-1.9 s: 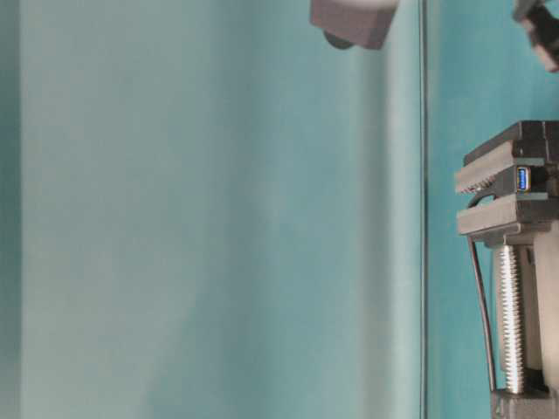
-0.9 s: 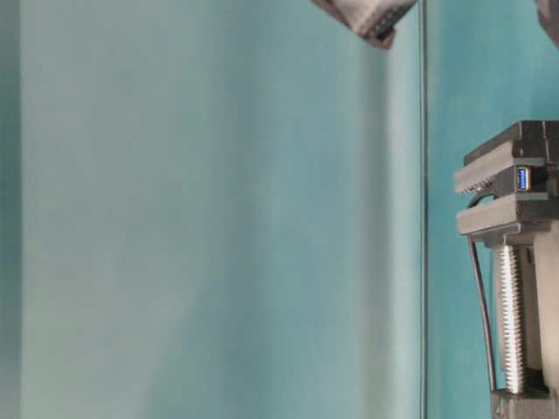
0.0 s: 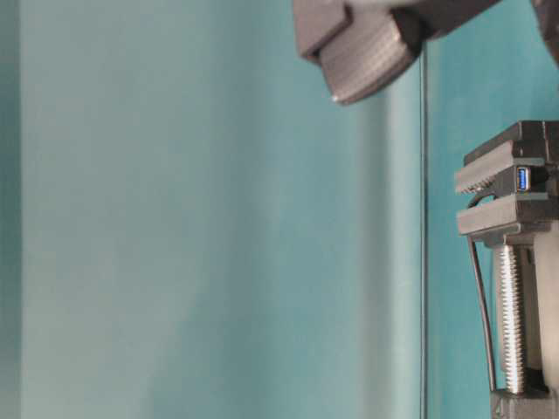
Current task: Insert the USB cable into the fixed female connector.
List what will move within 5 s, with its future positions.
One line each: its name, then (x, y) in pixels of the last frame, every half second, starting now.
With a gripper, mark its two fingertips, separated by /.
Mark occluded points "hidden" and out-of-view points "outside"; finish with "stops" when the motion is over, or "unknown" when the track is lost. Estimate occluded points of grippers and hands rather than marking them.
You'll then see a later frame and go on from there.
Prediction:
right gripper: outside outside outside (552, 182)/(552, 164) (548, 184)/(548, 166) (545, 184)/(545, 167) (542, 184)/(542, 167) (539, 184)/(539, 167) (534, 184)/(534, 167) stops

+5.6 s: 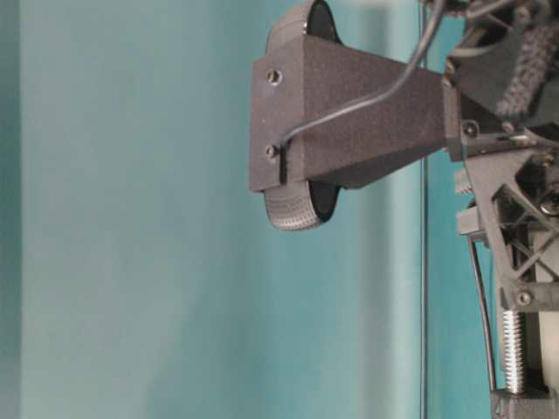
right gripper: (532, 185)/(532, 167) (532, 187)/(532, 165) (533, 188)/(533, 163) (532, 190)/(531, 158) (531, 192)/(527, 151) (529, 193)/(523, 144) (498, 144)/(463, 118) (428, 67)/(436, 63) (377, 28)/(385, 25) outside outside

